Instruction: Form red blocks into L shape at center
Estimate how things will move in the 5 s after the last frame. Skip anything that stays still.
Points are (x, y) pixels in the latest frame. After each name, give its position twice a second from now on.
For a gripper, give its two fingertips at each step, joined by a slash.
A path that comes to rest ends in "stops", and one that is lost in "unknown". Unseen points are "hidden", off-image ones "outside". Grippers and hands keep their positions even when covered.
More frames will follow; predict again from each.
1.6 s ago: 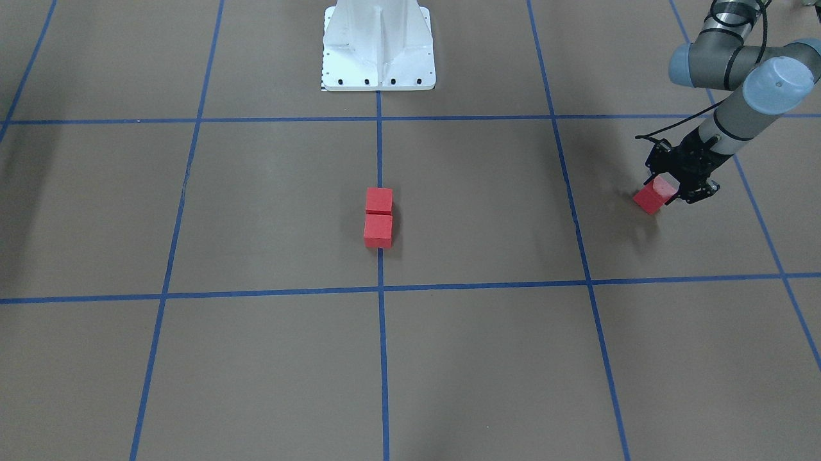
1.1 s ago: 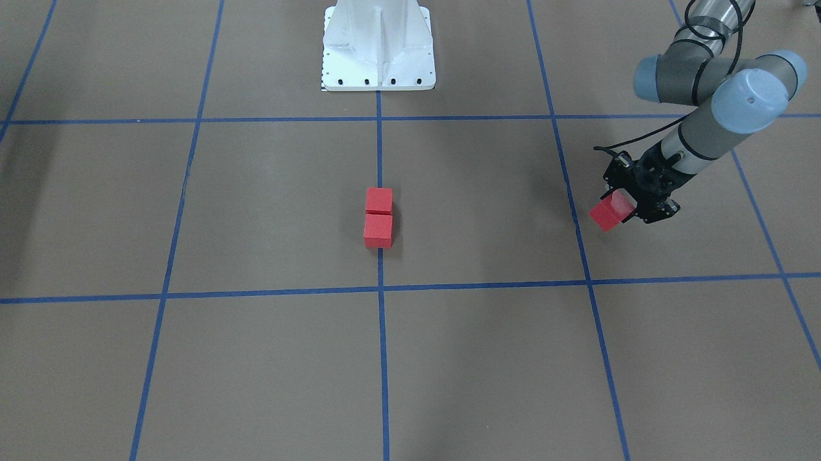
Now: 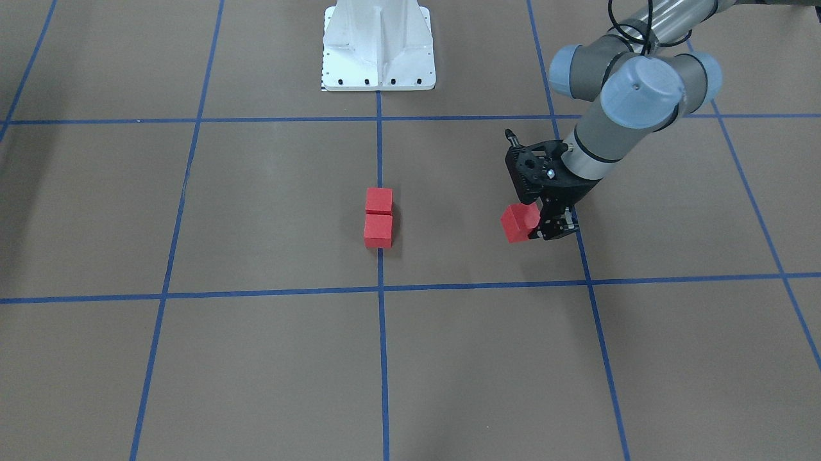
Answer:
red cube: (520, 223) (471, 227) (426, 230) (415, 228) (408, 227) stops
robot's left gripper: (535, 237)/(525, 213) (472, 241)/(470, 217) (432, 247)/(434, 223) (418, 245)/(420, 221) (413, 240)/(414, 217) (409, 244)/(411, 221) (411, 245)/(412, 222) (411, 245)/(412, 222) (412, 245)/(412, 221) (411, 249)/(411, 210) (414, 252)/(414, 212)

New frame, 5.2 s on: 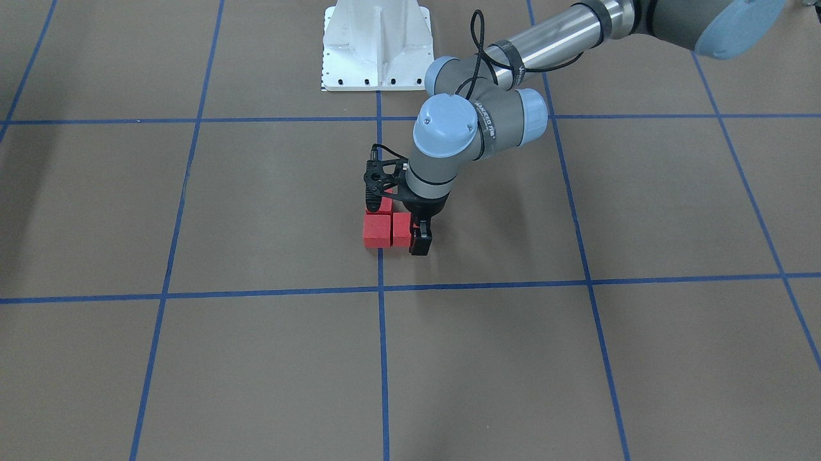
robot's left gripper: (416, 250)/(415, 209) (470, 264)/(462, 222) (639, 284)/(608, 242) outside/(792, 211) outside outside stops

